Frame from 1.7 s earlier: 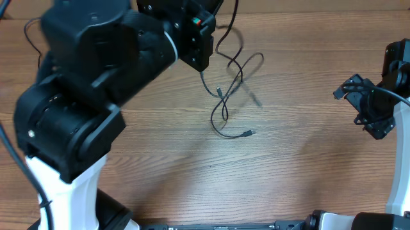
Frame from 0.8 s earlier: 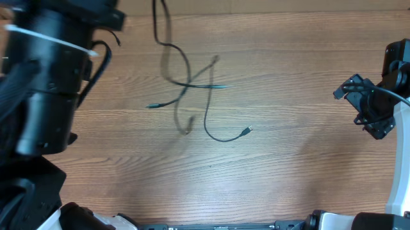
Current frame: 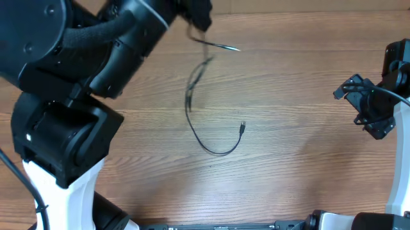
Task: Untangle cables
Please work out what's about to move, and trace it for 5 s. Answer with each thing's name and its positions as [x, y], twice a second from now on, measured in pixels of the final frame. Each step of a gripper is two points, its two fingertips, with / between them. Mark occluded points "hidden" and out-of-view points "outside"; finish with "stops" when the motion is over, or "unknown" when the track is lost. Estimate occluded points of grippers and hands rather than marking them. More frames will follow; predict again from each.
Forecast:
black cable with silver plugs: [204, 46] [220, 51] [236, 56] [190, 67] [144, 78] [76, 100] [86, 95] [88, 92] [72, 112] [65, 121] [65, 122]
thin black USB cable: [205, 119] [210, 118] [215, 117] [214, 119] stops
robot's left gripper: outside outside outside outside outside [39, 14]/[39, 14] [19, 33]/[19, 32] [17, 34]/[18, 34] outside outside outside

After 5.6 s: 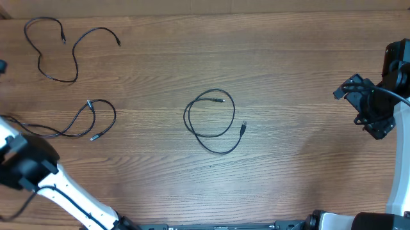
black cable with silver plugs: [65, 122] [65, 122] [65, 122] [65, 122] [65, 122] [65, 122] [65, 122] [65, 121] [66, 115] [69, 105] [69, 105]
robot's left gripper: outside outside outside/[8, 118] [31, 161]/[40, 126] [47, 156]/[53, 125] [43, 153]/[53, 125] [43, 139]/[57, 112] [51, 142]/[65, 120] [58, 119]/[60, 115] [66, 124]/[71, 99] [45, 110]/[57, 78]

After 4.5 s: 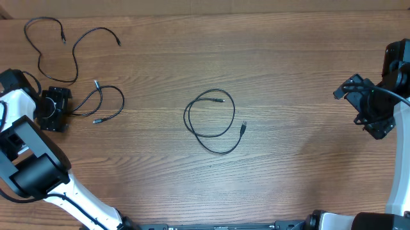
robot's left gripper: [66, 124]/[71, 99] [45, 110]/[57, 78] [118, 104]/[148, 87] [131, 122]/[164, 110] [125, 132]/[161, 123] [121, 153]/[158, 147] [124, 161]/[160, 154] [124, 157]/[159, 150] [124, 156]/[160, 150] [124, 152]/[160, 146] [108, 152]/[142, 134]
robot's right gripper: [338, 99]/[366, 126] [338, 99]/[366, 126] [338, 99]/[366, 126] [338, 99]/[366, 126] [339, 97]/[366, 124] [339, 97]/[366, 124] [338, 101]/[367, 127] [337, 101]/[366, 127] [334, 92]/[360, 118] [263, 82]/[290, 93] [210, 113]/[239, 105]

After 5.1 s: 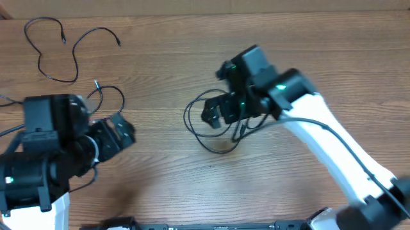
robot's left gripper: [99, 150]/[132, 128] [80, 156]/[103, 124] [80, 160]/[104, 129] [79, 159]/[103, 129] [78, 158]/[102, 128] [78, 158]/[102, 127] [78, 158]/[102, 127] [102, 137]/[124, 110] [165, 134]/[191, 125] [184, 135]/[208, 127] [188, 135]/[201, 131]
robot's right gripper: [204, 119]/[233, 109] [185, 141]/[209, 124] [183, 146]/[203, 125] [184, 147]/[204, 127] [190, 150]/[206, 132] [191, 148]/[206, 133] [192, 108]/[221, 97] [304, 69]/[336, 80] [339, 66]/[366, 87] stops

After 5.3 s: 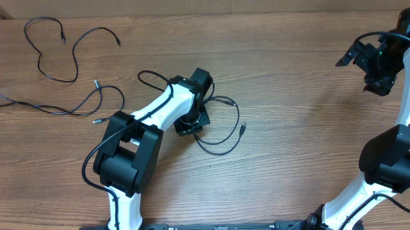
thin black USB cable: [215, 125] [188, 117] [159, 118] [132, 122] [106, 132] [78, 163] [68, 164] [71, 174] [78, 167] [83, 164] [86, 167]
robot's left gripper: [193, 131]/[193, 131] [167, 94]/[167, 94] [84, 102]/[84, 102] [69, 118]/[69, 118] outside outside outside outside outside [63, 176]/[63, 176] [56, 181]/[57, 153]

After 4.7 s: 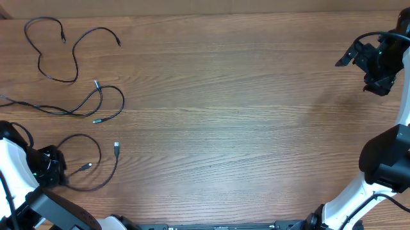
thin black USB cable: [85, 164] [86, 169] [86, 169] [86, 169] [85, 169] [79, 167] [70, 166] [61, 167] stops
robot's left gripper: [67, 183]/[65, 170] [53, 181]/[57, 153] [60, 194]/[68, 167] [55, 192]/[68, 168] [52, 174]/[57, 165] [49, 169]/[52, 165] [32, 175]/[33, 175] outside outside [12, 171]/[24, 154] [19, 166]/[22, 162]

